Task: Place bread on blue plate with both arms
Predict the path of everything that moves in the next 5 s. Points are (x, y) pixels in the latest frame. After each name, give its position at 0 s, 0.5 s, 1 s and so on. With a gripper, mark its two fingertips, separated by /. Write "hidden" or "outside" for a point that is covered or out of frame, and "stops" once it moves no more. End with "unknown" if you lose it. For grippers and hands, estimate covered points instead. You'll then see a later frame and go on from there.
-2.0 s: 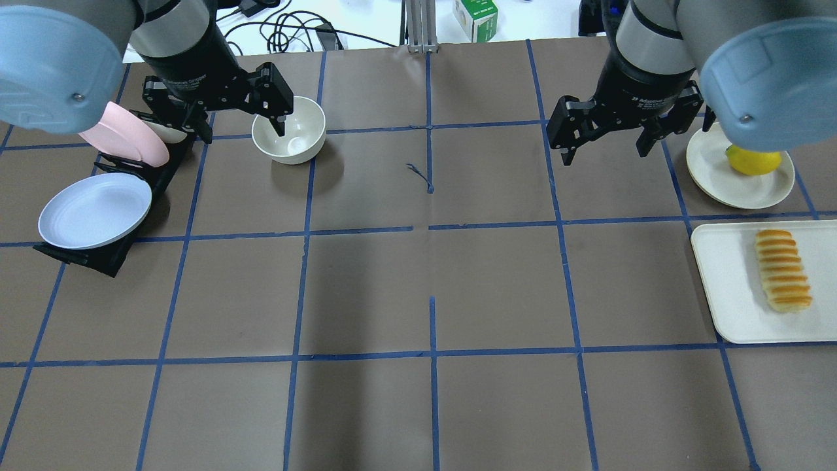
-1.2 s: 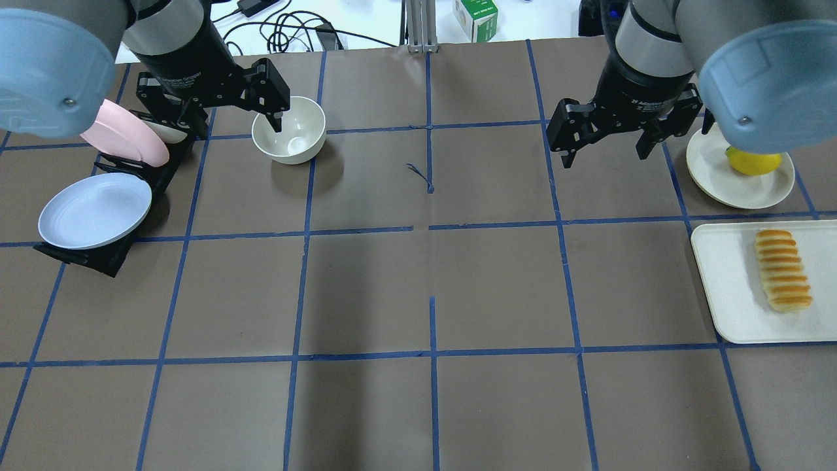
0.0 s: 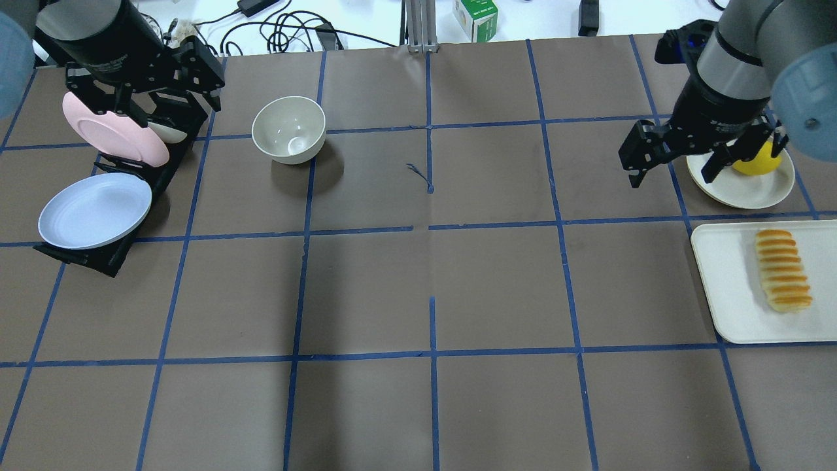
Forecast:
blue plate: (94, 211) (94, 211) (94, 211) (94, 211) (94, 211) (92, 211) (88, 213) (88, 217) (114, 210) (196, 179) (329, 137)
ridged bread loaf: (783, 270) (783, 270) (783, 270) (783, 270) (783, 270) (784, 270) (785, 270) (792, 255) (797, 243) (797, 230) (775, 213)
robot's left gripper: (149, 122)/(215, 107) (65, 150)/(126, 124) (20, 192)/(71, 160) (5, 220)/(48, 192) (29, 228)/(58, 206) (44, 224)/(57, 215) (45, 224)/(45, 224) (37, 230)/(37, 230) (57, 224)/(57, 224) (140, 189)/(140, 189) (267, 151)/(267, 151)
robot's right gripper: (636, 183)/(702, 179) (681, 216)/(741, 209) (711, 245)/(765, 237) (745, 264)/(796, 254) (759, 264)/(809, 255) (760, 271)/(808, 264) (766, 272)/(796, 268) (784, 258)/(792, 257) (791, 244)/(796, 243) (790, 230)/(796, 229) (769, 213)/(775, 212)

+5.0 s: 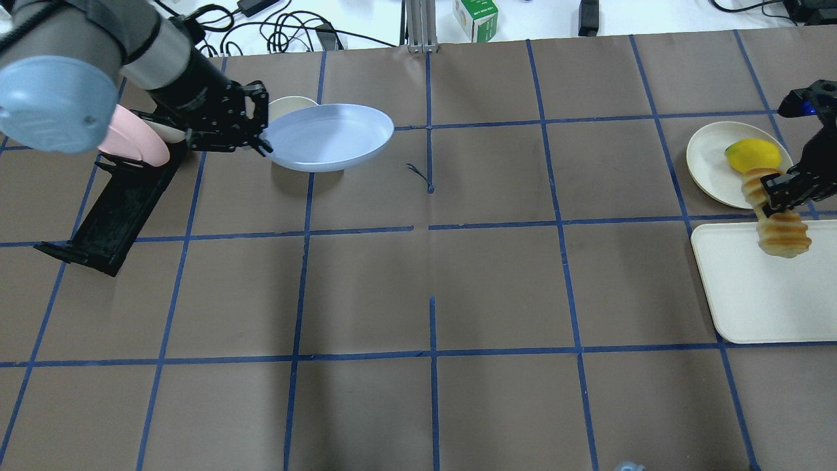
blue plate: (327, 137) (408, 150) (424, 197) (423, 204) (423, 210) stops
ridged bread loaf: (776, 213) (763, 187) (743, 173) (688, 178) (632, 183) (575, 190) (517, 212) (472, 220) (445, 218) (435, 223) (431, 222)
robot's left gripper: (264, 151)/(264, 151) (357, 170)/(357, 170) (378, 215)/(378, 215) (377, 215)/(380, 213) (344, 191)/(384, 165) (302, 157)/(357, 135) (249, 126)/(314, 121) (231, 120)/(297, 117) stops
robot's right gripper: (769, 213)/(776, 212) (757, 187)/(764, 186) (733, 174)/(740, 173) (671, 173)/(677, 173) (640, 166)/(646, 166) (567, 186)/(572, 185) (512, 206)/(517, 205) (467, 219)/(472, 219) (440, 215)/(446, 215) (431, 221)/(445, 222) (416, 196)/(462, 200)

